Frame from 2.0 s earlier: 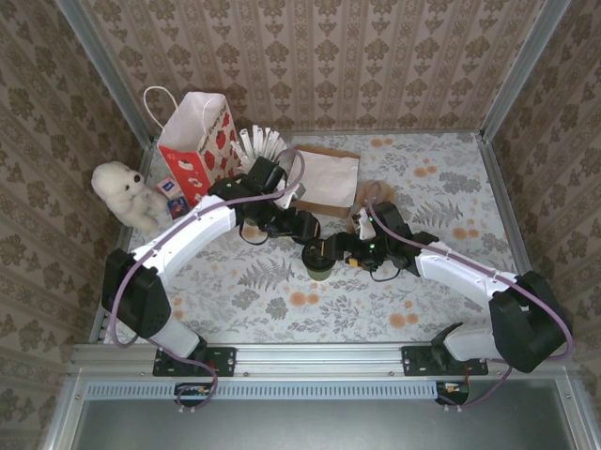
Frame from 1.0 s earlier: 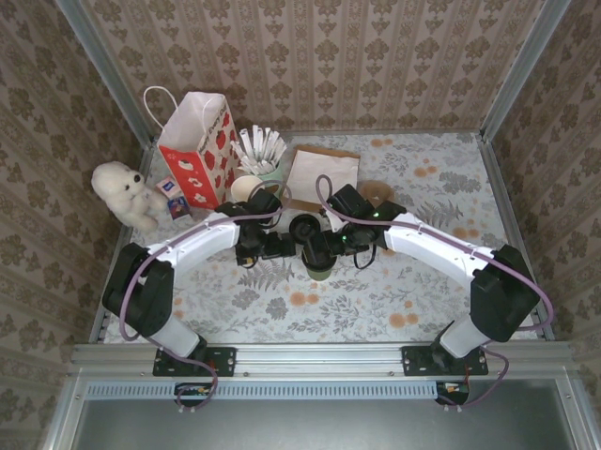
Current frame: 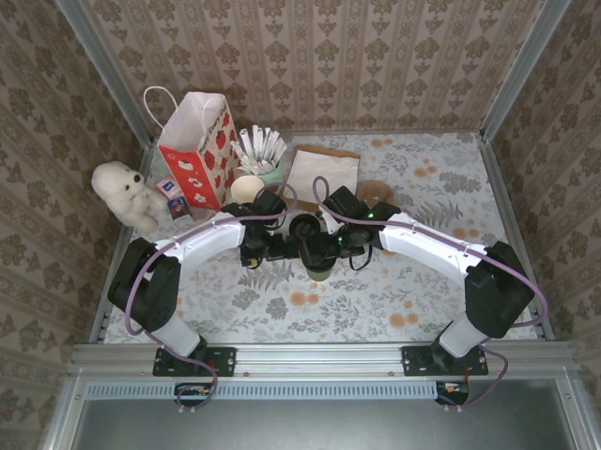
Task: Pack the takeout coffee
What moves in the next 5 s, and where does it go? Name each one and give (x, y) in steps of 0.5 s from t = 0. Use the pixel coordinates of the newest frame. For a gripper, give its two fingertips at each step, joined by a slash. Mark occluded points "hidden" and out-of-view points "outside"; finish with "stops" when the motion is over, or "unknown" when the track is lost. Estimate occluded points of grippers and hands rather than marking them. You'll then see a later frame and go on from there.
green coffee cup with black lid: (318, 260) (318, 260) (357, 236) (397, 213) (408, 196) (400, 183) (393, 171) stops
robot's left gripper: (260, 262)/(292, 257) (262, 260)/(294, 256) (263, 250)/(295, 245) (254, 239)/(286, 233) (226, 236)/(258, 224) (228, 242)/(259, 229) (231, 243)/(261, 230) (229, 239)/(260, 226) (187, 208)/(215, 185) (163, 186)/(181, 153) (161, 169)/(168, 137)
robot's right gripper: (306, 258)/(336, 252) (309, 260)/(333, 256) (353, 257)/(378, 258) (397, 225)/(420, 233) (399, 170)/(420, 178) (382, 161)/(402, 169) (380, 161)/(405, 172) (382, 155)/(410, 166) (384, 153)/(414, 163) (360, 196)/(394, 194) (361, 189)/(394, 191)

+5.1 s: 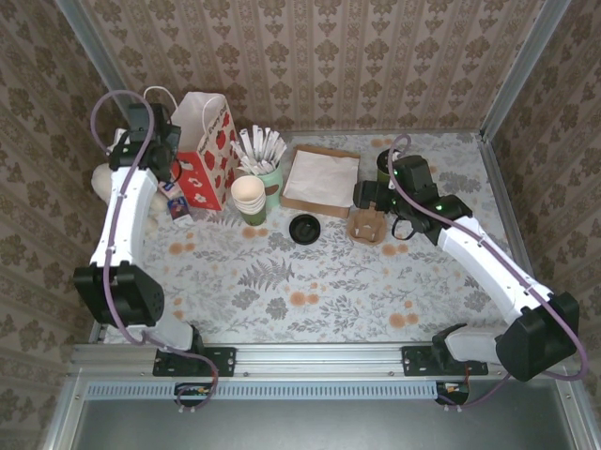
red and white paper bag: (199, 150) (204, 152) (209, 154) (195, 163) (191, 221) (212, 237) (233, 252) (254, 267) (276, 257) (287, 241) (293, 237)
robot's left gripper: (162, 167)/(168, 137) (178, 159)/(180, 148) (167, 156)/(167, 156) (150, 171)/(150, 171) (137, 222)/(137, 222) (170, 243)/(170, 242) (197, 249)/(198, 249) (205, 262)/(207, 261) (231, 242)/(232, 242) (237, 228)/(250, 222) (243, 228)/(264, 218)
robot's right gripper: (360, 191)/(394, 194) (367, 200)/(402, 205) (369, 207)/(403, 213) (369, 210)/(404, 216) (363, 216)/(397, 220) (361, 223)/(394, 226) (351, 218)/(379, 213) (351, 215)/(371, 201) (360, 231)/(379, 215) (370, 239)/(388, 221) (373, 236)/(386, 220)

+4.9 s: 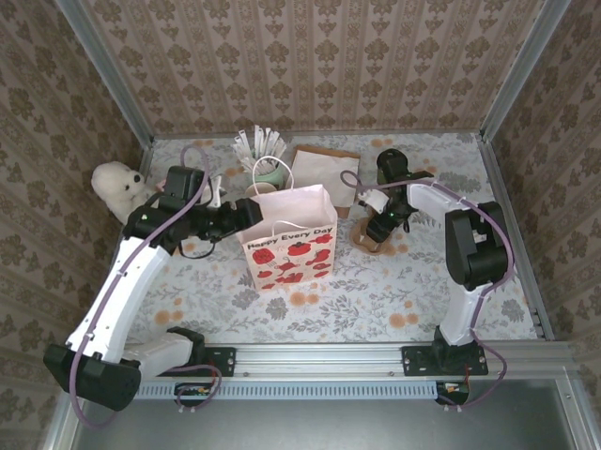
red and white paper bag: (288, 237) (313, 234) stops
brown cardboard cup carrier: (377, 222) (380, 222) (380, 222) (382, 223) (383, 223) (387, 222) (402, 222) (406, 209) (387, 187) (343, 179) (314, 189)
robot's left gripper: (239, 227)/(261, 217) (267, 230)/(289, 221) (231, 219)/(254, 207) (223, 215)/(247, 204) (221, 213)/(245, 202) (220, 205)/(244, 195) (245, 171)/(272, 179) (269, 155)/(292, 165) (280, 159)/(292, 164) (287, 163)/(292, 164) (291, 164)/(292, 164)
robot's right gripper: (374, 236)/(387, 220) (371, 233)/(382, 219) (373, 236)/(383, 224) (371, 236)/(385, 221) (369, 234)/(382, 222) (379, 224)/(389, 216) (396, 221)/(409, 217) (403, 206)/(417, 206) (380, 183)/(393, 184) (331, 171)/(344, 171) (294, 185)/(309, 185)

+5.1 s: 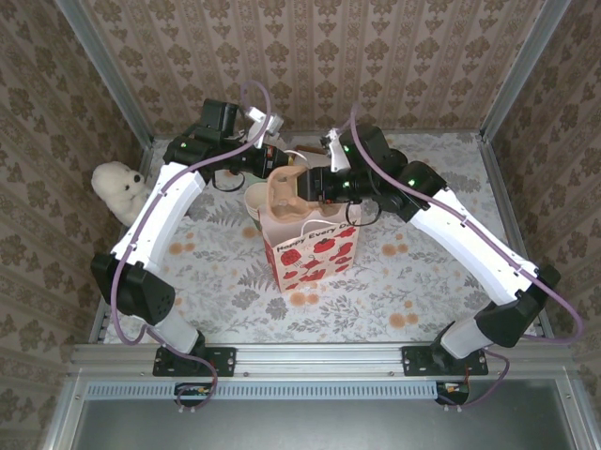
red and white paper bag: (310, 234) (313, 237) (316, 240) stops
brown cardboard cup carrier: (309, 191) (310, 206) (313, 223) (316, 229) (317, 235) (318, 235) (318, 235) (318, 235) (318, 235) (318, 237) (318, 240)
robot's left gripper: (291, 164)/(292, 164) (293, 166)/(294, 167) (295, 165)/(296, 166) (298, 165)/(298, 166) (289, 167)/(295, 174) (281, 195)/(286, 226) (313, 220)/(309, 245) (318, 232)/(318, 236) (321, 259)/(321, 261) (314, 249)/(312, 260) (277, 182)/(293, 221)
robot's right gripper: (298, 187)/(313, 188) (301, 202)/(316, 203) (312, 222)/(327, 221) (311, 233)/(328, 230) (313, 240)/(330, 238) (313, 240)/(328, 238) (313, 238)/(328, 236) (313, 237)/(327, 236) (310, 235)/(325, 234) (310, 244)/(324, 242) (311, 248)/(325, 245)

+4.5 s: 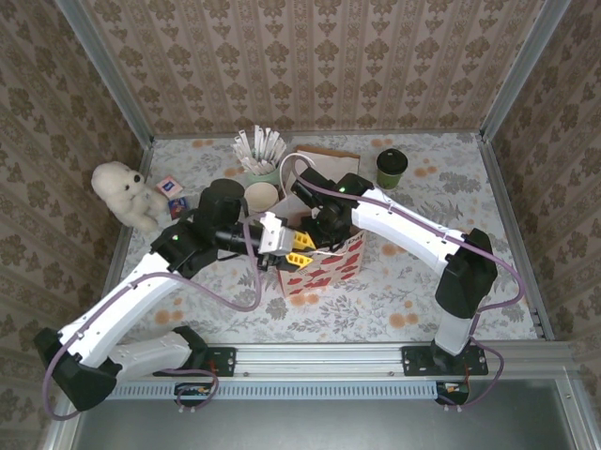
brown cardboard cup carrier: (318, 237) (318, 240) (317, 243) (318, 246) (319, 249) (322, 252) hidden hidden hidden (316, 256) (320, 255)
robot's left gripper: (314, 249)/(312, 260) (278, 183)/(293, 223) (277, 161)/(293, 176) (281, 162)/(290, 168) (283, 163)/(284, 163) (289, 162)/(291, 163) (295, 164)/(297, 165) (297, 168)/(297, 168) (299, 171)/(299, 171) (314, 166)/(314, 166) (319, 177)/(319, 177)
robot's right gripper: (310, 244)/(324, 242) (311, 248)/(325, 245) (313, 248)/(326, 244) (312, 246)/(326, 243) (316, 254)/(329, 250) (320, 264)/(333, 260) (318, 268)/(339, 262) (304, 258)/(336, 248) (306, 266)/(326, 246) (297, 265)/(308, 234) (309, 262)/(310, 237)

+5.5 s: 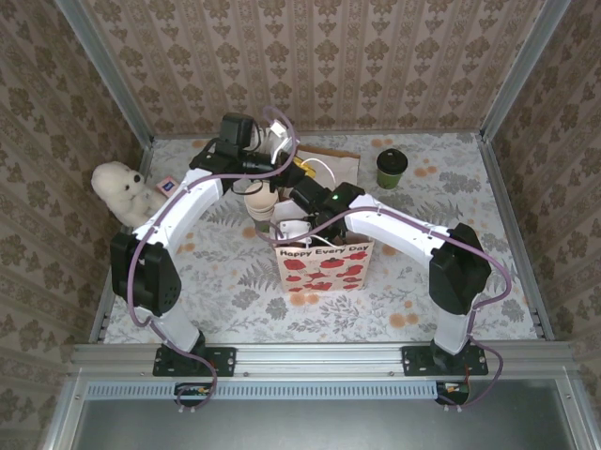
robot's right gripper: (310, 251)/(310, 251) (323, 261)/(323, 260) (317, 265)/(317, 264) (316, 258)/(316, 258) (317, 267)/(317, 265) (312, 266)/(312, 262) (309, 273)/(309, 265) (308, 277)/(308, 268) (307, 275)/(308, 261) stops

